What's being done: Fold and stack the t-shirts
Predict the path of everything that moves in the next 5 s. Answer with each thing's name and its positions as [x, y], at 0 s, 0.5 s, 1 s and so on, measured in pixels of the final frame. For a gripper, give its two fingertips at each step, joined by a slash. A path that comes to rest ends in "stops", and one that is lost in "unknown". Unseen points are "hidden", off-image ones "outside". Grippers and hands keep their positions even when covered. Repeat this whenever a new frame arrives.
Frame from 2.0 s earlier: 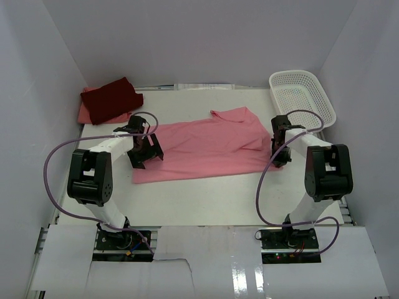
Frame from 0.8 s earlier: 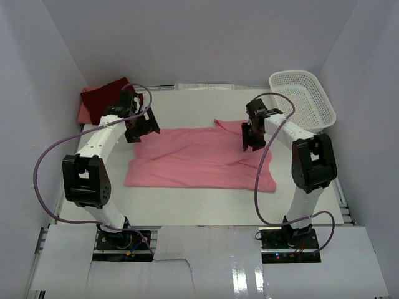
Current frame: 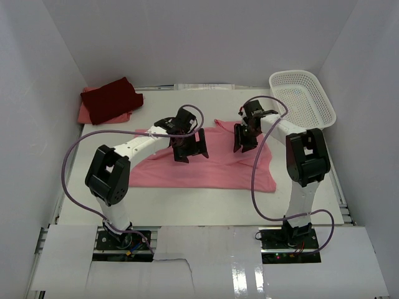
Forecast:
robot's left gripper: [190, 162]/[208, 157] [197, 168]/[215, 165] [195, 171]/[214, 167] [175, 145]/[192, 139] [131, 130]/[146, 119] [130, 128]/[144, 117] [130, 130]/[144, 119] [130, 130]/[144, 119] [130, 130]/[144, 119] [133, 133]/[145, 124] [136, 133]/[140, 130]
robot's right gripper: [234, 151]/[242, 151] [235, 148]/[237, 148] [227, 141]/[232, 141] [229, 131]/[238, 130] [239, 125]/[246, 125] [242, 133]/[248, 132] [244, 135]/[246, 135] [243, 130]/[246, 130] [244, 131]/[244, 131] [243, 119]/[243, 119] [243, 119]/[243, 119]

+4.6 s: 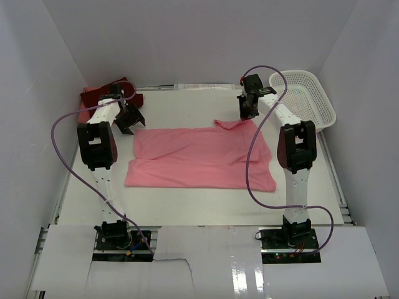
pink t-shirt: [204, 157] [204, 157] [204, 156] [204, 154] [204, 154] [204, 154] [204, 154] [204, 154] [204, 154] [203, 152] [201, 147]
robot's left gripper: [133, 133]/[144, 125] [137, 132]/[138, 131] [139, 116]/[141, 115] [142, 125]/[145, 124] [132, 130]/[141, 126] [133, 127]/[140, 124] [134, 126]/[139, 124] [133, 128]/[139, 125] [137, 127]/[137, 127] [137, 119]/[137, 119] [137, 109]/[137, 109]
robot's right gripper: [243, 119]/[243, 119] [243, 119]/[243, 119] [249, 107]/[249, 107] [251, 103]/[251, 103] [249, 106]/[249, 106] [249, 106]/[249, 106] [249, 106]/[249, 106] [249, 107]/[249, 107] [249, 109]/[249, 109] [249, 99]/[249, 99] [252, 100]/[252, 100]

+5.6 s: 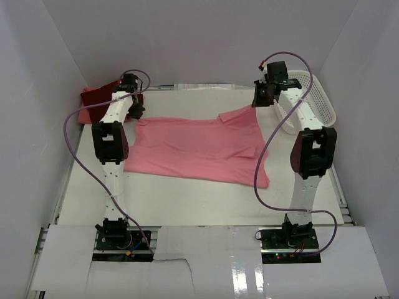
pink t-shirt: [201, 147] [200, 152] [198, 153] [198, 157] [198, 158] [197, 159] [198, 159] [198, 159] [197, 158] [195, 153] [195, 150]
robot's left gripper: [138, 118]/[138, 118] [135, 122]/[135, 122] [131, 118]/[131, 118] [131, 132]/[131, 132] [130, 131]/[130, 131] [126, 133]/[126, 133] [114, 155]/[131, 148] [135, 133]/[152, 126] [139, 149]/[156, 143] [136, 163]/[153, 155] [149, 180]/[163, 167]
robot's right gripper: [253, 105]/[253, 105] [259, 120]/[259, 120] [261, 128]/[261, 128] [263, 137]/[263, 137] [263, 143]/[263, 143] [264, 158]/[264, 158] [260, 165]/[272, 166] [252, 171]/[252, 171] [248, 174]/[248, 174] [249, 149]/[249, 149] [240, 123]/[240, 123]

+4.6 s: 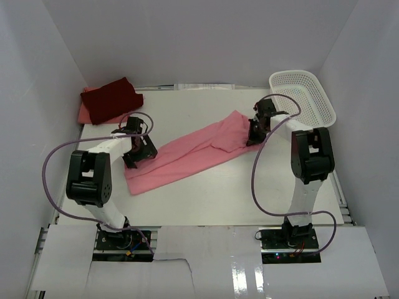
pink t-shirt: [195, 153] [195, 149] [199, 149] [207, 153] [208, 158] stops
robot's left gripper: [138, 167]/[154, 158] [152, 179]/[165, 165] [169, 188]/[183, 176] [195, 200]/[211, 191] [204, 212]/[222, 205] [220, 180]/[241, 176] [169, 185]/[188, 179] [168, 212]/[185, 205] [168, 212]/[185, 206] [174, 210]/[185, 205] [181, 210]/[182, 210]
robot's right gripper: [248, 145]/[248, 145] [238, 121]/[238, 121] [235, 113]/[235, 113] [232, 108]/[232, 108] [227, 104]/[227, 104] [222, 93]/[228, 97] [237, 157]/[245, 159] [231, 206]/[238, 208] [221, 217]/[228, 219] [217, 217]/[221, 218] [220, 219]/[220, 219]

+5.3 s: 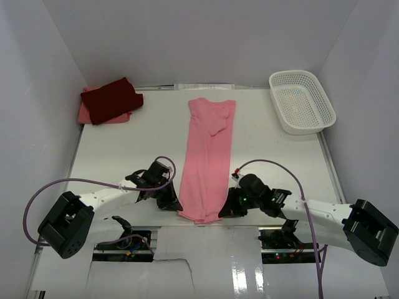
pink t-shirt: [208, 160] [209, 147] [209, 139] [209, 135] [209, 134] [209, 134] [209, 134] [209, 132] [207, 130] stops
robot's left gripper: [182, 209]/[182, 209] [189, 177]/[189, 177] [189, 138]/[189, 138] [191, 133]/[191, 133] [184, 117]/[200, 110] [182, 153]/[195, 145] [199, 153]/[209, 147] [193, 163]/[203, 156] [197, 160]/[206, 153] [196, 160]/[206, 154] [195, 140]/[210, 132]
robot's right gripper: [219, 215]/[219, 215] [224, 183]/[224, 183] [223, 157]/[223, 157] [225, 147]/[225, 147] [227, 129]/[236, 131] [216, 148]/[216, 148] [204, 154]/[204, 154] [205, 149]/[205, 149] [202, 132]/[202, 132] [210, 92]/[212, 93] [220, 110]/[227, 111]

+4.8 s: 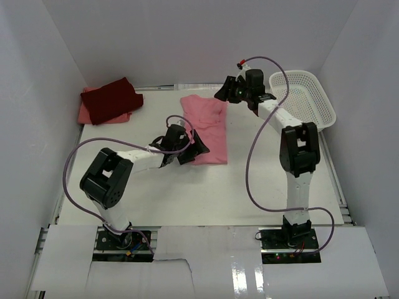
pink t-shirt: [205, 130] [204, 130] [204, 130] [204, 130] [204, 130] [205, 130] [206, 149] [205, 166] [203, 156] [200, 152] [200, 145]
robot's left gripper: [195, 158]/[208, 150] [179, 137]/[193, 128] [177, 168]/[191, 160] [178, 165]/[191, 157] [182, 162]/[191, 156] [187, 161]/[189, 160] [191, 190]/[191, 190] [191, 198]/[191, 198] [183, 166]/[183, 166] [181, 143]/[181, 143] [179, 130]/[179, 130]
robot's right gripper: [215, 96]/[222, 97] [223, 137]/[228, 138] [224, 158]/[232, 160] [222, 160]/[229, 162] [223, 159]/[224, 159] [223, 159]/[223, 159] [231, 188]/[231, 188] [235, 190]/[235, 190] [228, 167]/[228, 167] [222, 147]/[222, 147] [219, 130]/[219, 130]

